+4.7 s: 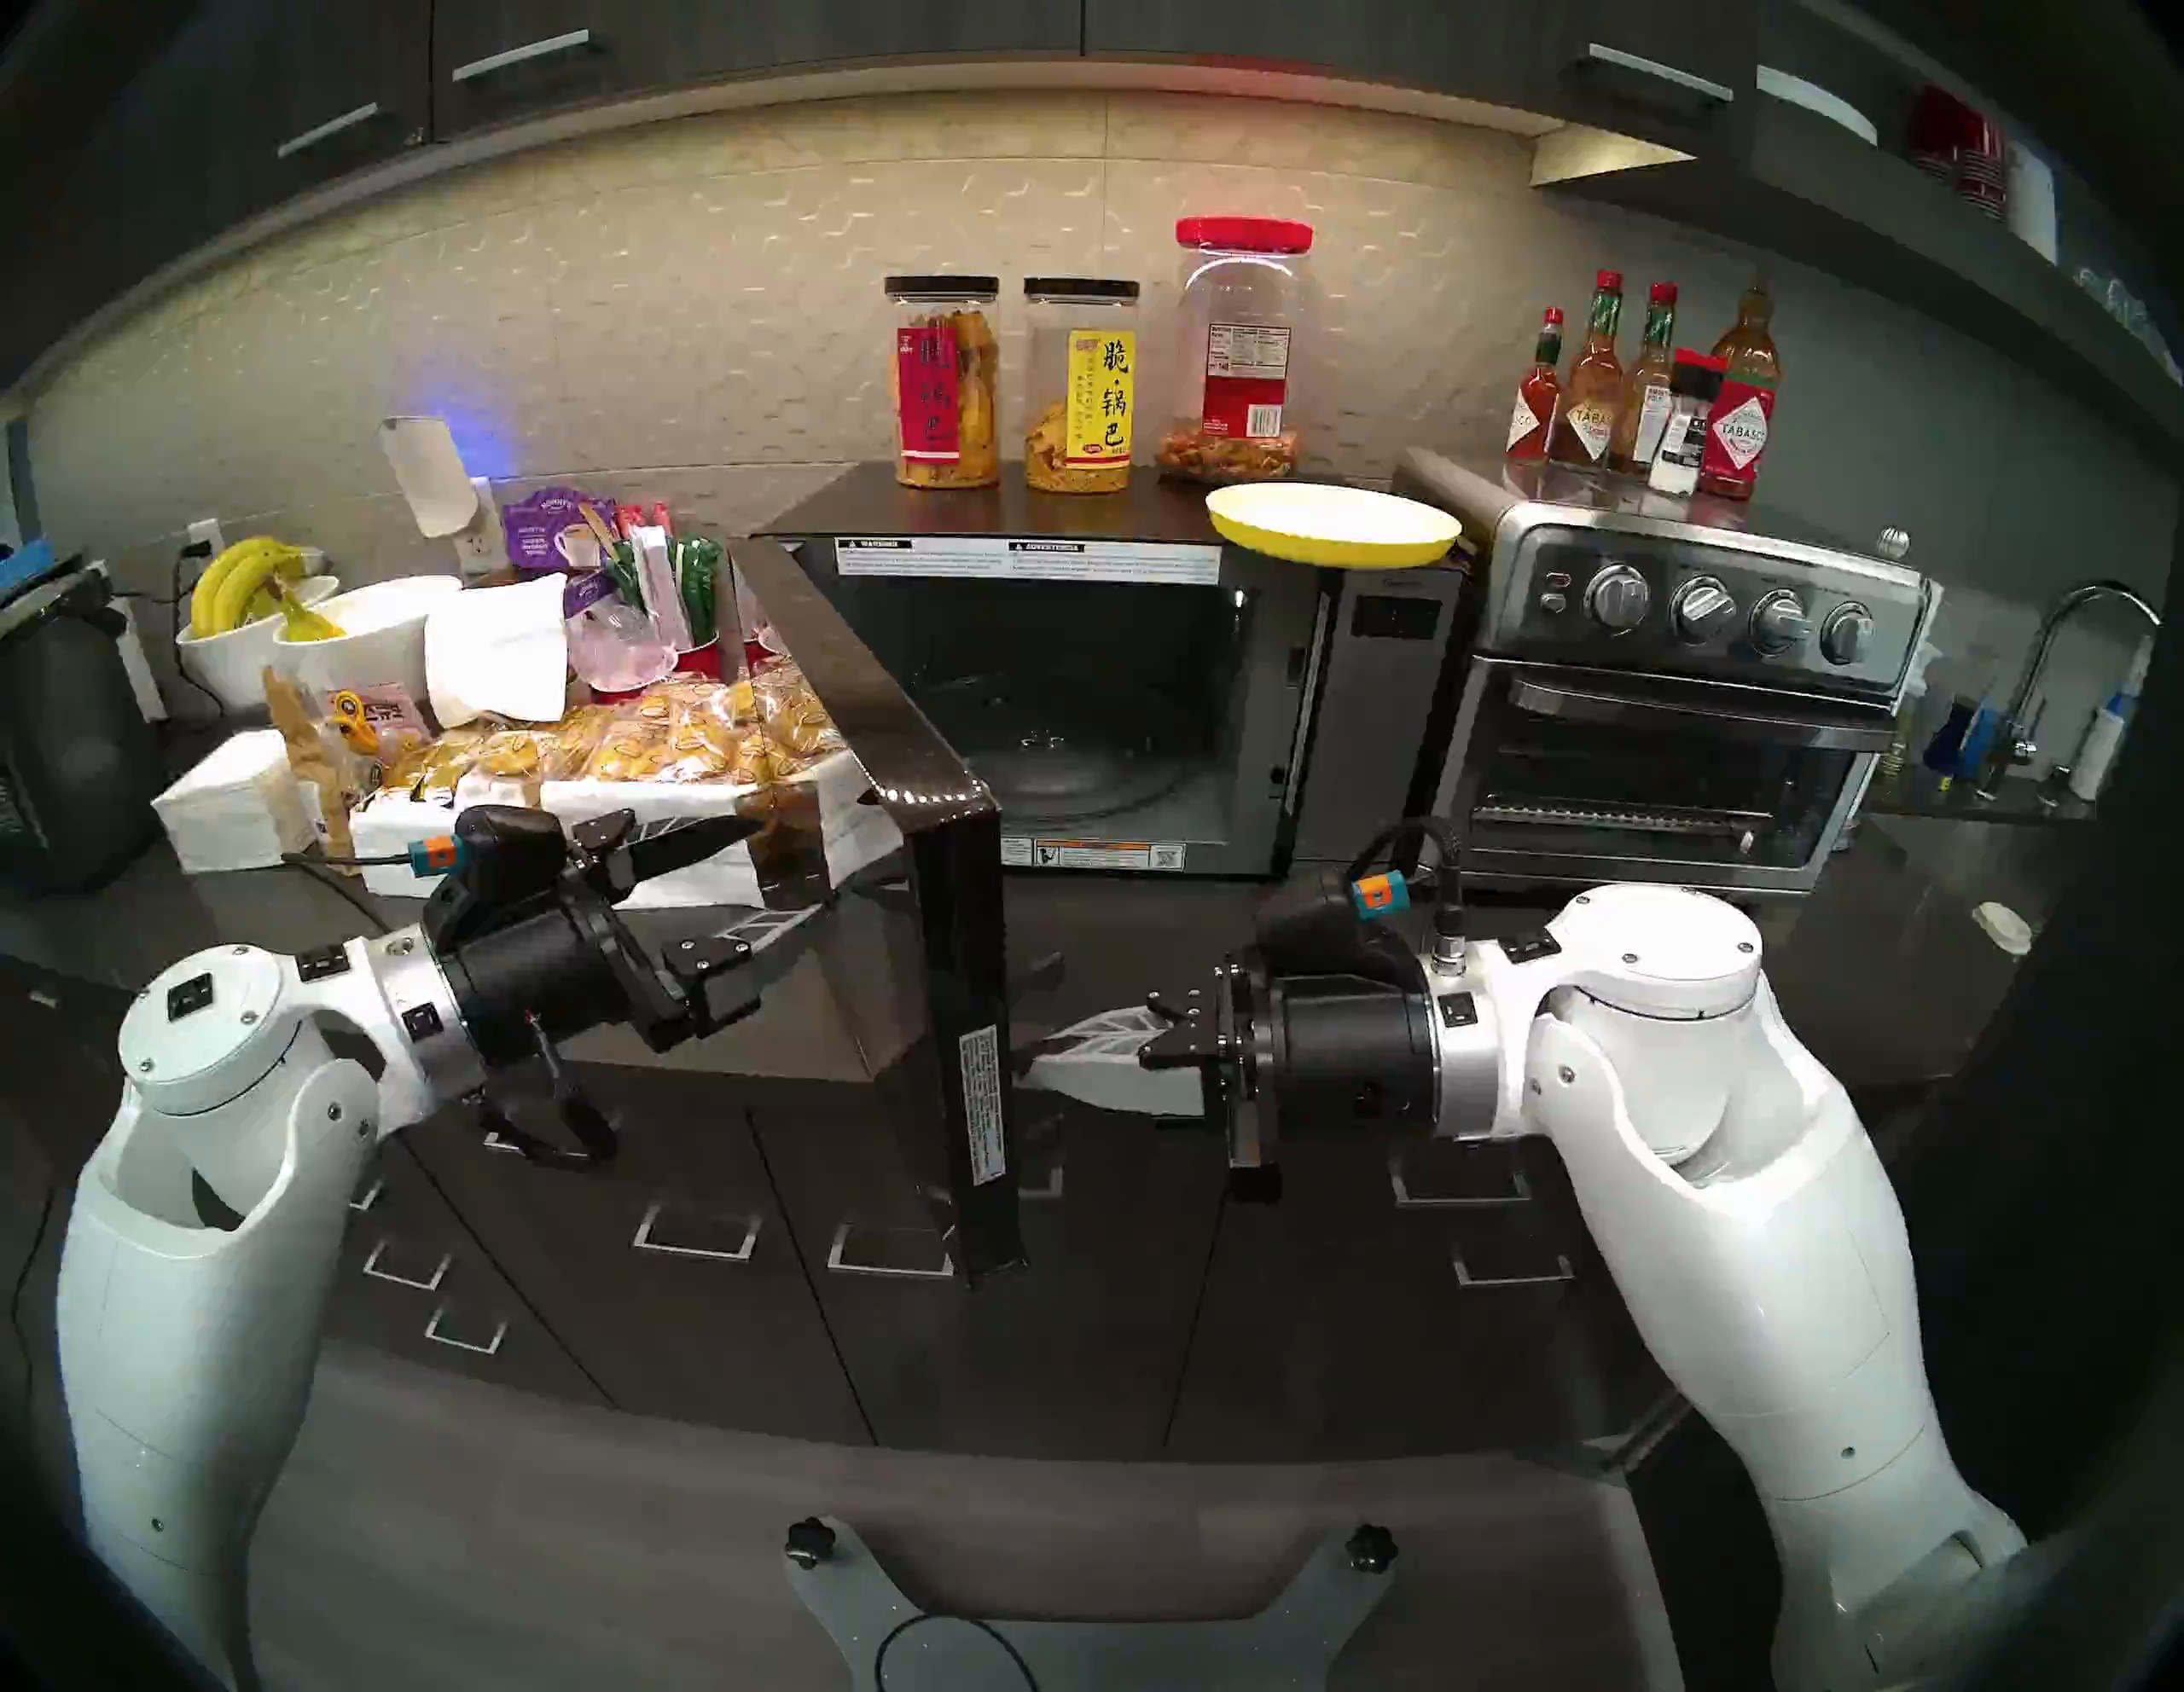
left gripper: (764, 822)/(836, 897) (764, 822)/(836, 897) (764, 822)/(836, 897) (764, 822)/(836, 897) (764, 822)/(836, 897) (754, 829)/(825, 904) (727, 846)/(798, 921) (700, 863)/(771, 938) (626, 871)/(697, 948) (565, 879)/(637, 957) (561, 884)/(633, 962)
right gripper: (1020, 1044)/(1017, 1061) (1034, 1037)/(1031, 1054) (1036, 1035)/(1033, 1052) (1042, 1032)/(1038, 1049) (1039, 1034)/(1036, 1051) (1025, 1043)/(1022, 1060) (1019, 1048)/(1016, 1067) (1014, 1054)/(1010, 1075) (1014, 1054)/(1010, 1073) (1009, 1060)/(1007, 1078) (965, 1141)/(965, 1159)

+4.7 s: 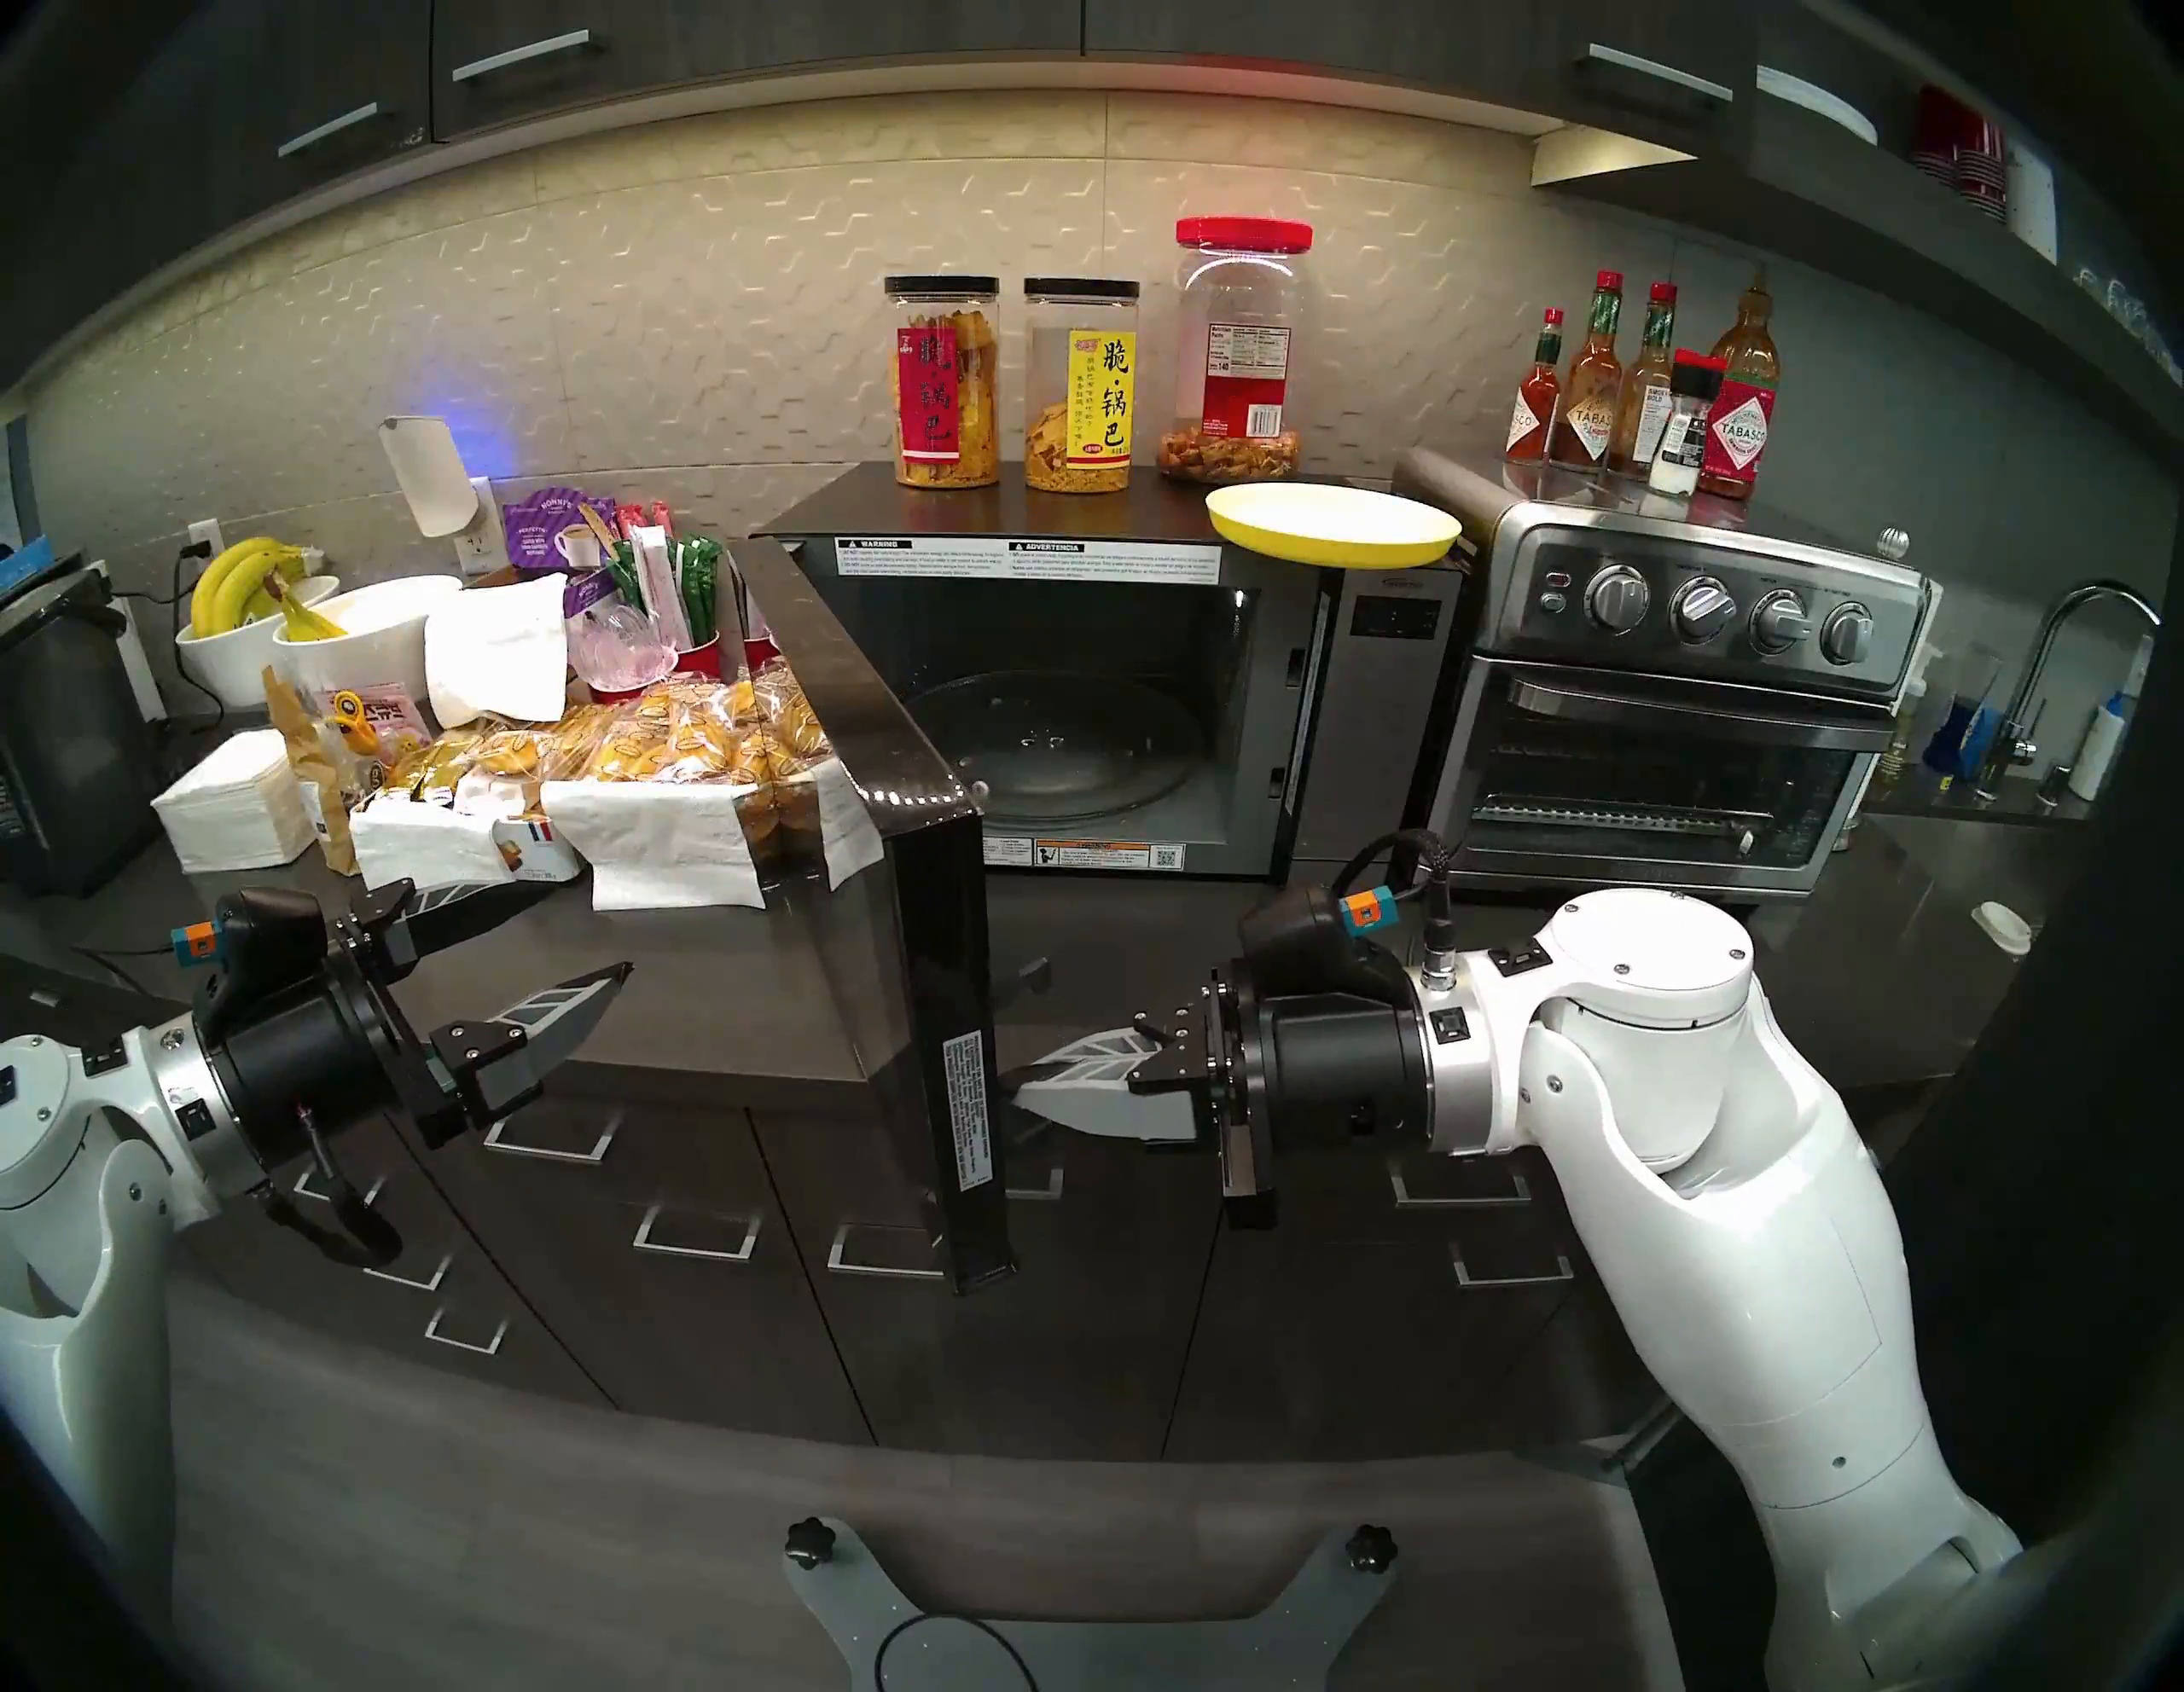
black microwave door: (877, 894) (880, 894) (940, 864) (993, 834) (1017, 815) (1027, 806) (1031, 802) (1031, 802) (1016, 816) (949, 856) (847, 901)
right gripper: (1000, 1071)/(1000, 1092) (942, 1187)/(942, 1204) (953, 1191)/(950, 1219) (1035, 1144)/(1032, 1170) (1194, 1040)/(1191, 1054) (1255, 999)/(1252, 1010) (1274, 962)/(1270, 972) (1280, 916)/(1276, 926) (1231, 912)/(1228, 924) (1104, 1005)/(1101, 1018) (950, 1128)/(946, 1142)

